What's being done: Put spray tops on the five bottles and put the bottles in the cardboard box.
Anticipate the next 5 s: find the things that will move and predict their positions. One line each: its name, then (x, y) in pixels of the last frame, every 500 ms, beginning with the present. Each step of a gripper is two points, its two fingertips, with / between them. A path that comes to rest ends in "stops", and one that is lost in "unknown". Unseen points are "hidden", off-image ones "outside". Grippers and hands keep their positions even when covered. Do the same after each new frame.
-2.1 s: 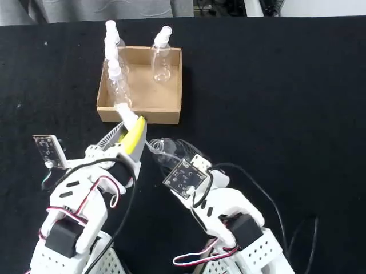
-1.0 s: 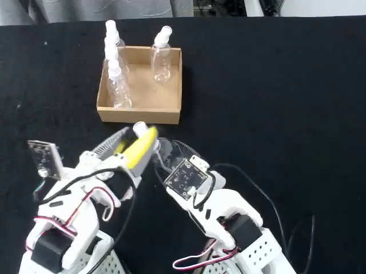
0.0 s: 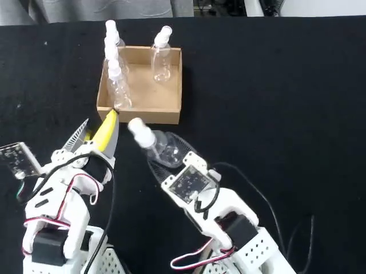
clear plastic bottle: (164, 149) (157, 153) (157, 155) (159, 158) (161, 159) (167, 155) (174, 151) (174, 151) (175, 151) (176, 145) (177, 138)
white spray top: (142, 133) (141, 146) (155, 159) (159, 165) (161, 163) (167, 159) (173, 154) (175, 152) (177, 151) (183, 147) (189, 143)
left gripper: (89, 118)/(114, 110) (104, 124)/(130, 120) (122, 129)/(149, 130) (124, 130)/(151, 132) (96, 121)/(123, 120) (74, 123)/(101, 117) (68, 131)/(92, 124) (74, 146)/(97, 139) (83, 170)/(104, 168) stops
right gripper: (147, 155)/(166, 132) (141, 161)/(160, 137) (142, 162)/(160, 137) (143, 164)/(160, 140) (147, 164)/(166, 141) (154, 159)/(173, 138) (159, 154)/(179, 134) (159, 155)/(180, 136) (159, 155)/(180, 136) (159, 148)/(183, 129) (160, 141)/(185, 121)

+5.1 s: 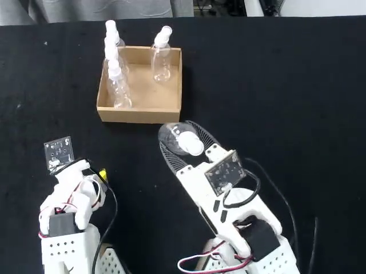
clear plastic bottle: (177, 138) (176, 127) (169, 106) (166, 94) (166, 86) (165, 78) (164, 79) (164, 81) (164, 82) (165, 83) (166, 84)
white spray top: (190, 143) (189, 131) (177, 102) (170, 84) (167, 71) (164, 58) (162, 60) (160, 62) (160, 62) (162, 62) (165, 60)
right gripper: (160, 140)/(186, 120) (157, 129)/(186, 109) (149, 110)/(179, 89) (147, 97)/(176, 79) (149, 89)/(177, 74) (151, 80)/(177, 69) (150, 83)/(177, 72) (149, 87)/(176, 76) (148, 88)/(177, 77) (150, 88)/(183, 75) (154, 91)/(192, 73)

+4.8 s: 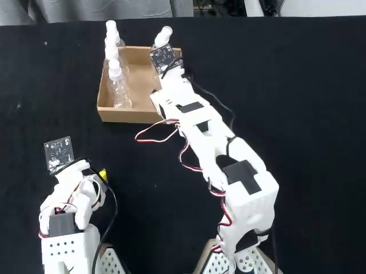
right gripper: (153, 91)/(190, 73) (155, 91)/(193, 73) (157, 92)/(197, 74) (162, 92)/(203, 74) (171, 95)/(217, 77) (180, 100)/(231, 83) (188, 118)/(239, 100) (197, 132)/(243, 114) (208, 133)/(244, 121) (218, 135)/(245, 128) (220, 152)/(241, 147)

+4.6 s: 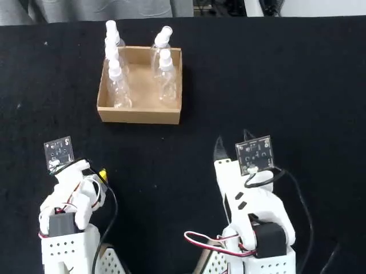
right gripper: (220, 136)/(245, 129) (220, 157)/(239, 151) (221, 177)/(233, 174) (221, 183)/(232, 180) (221, 186)/(231, 183) stops

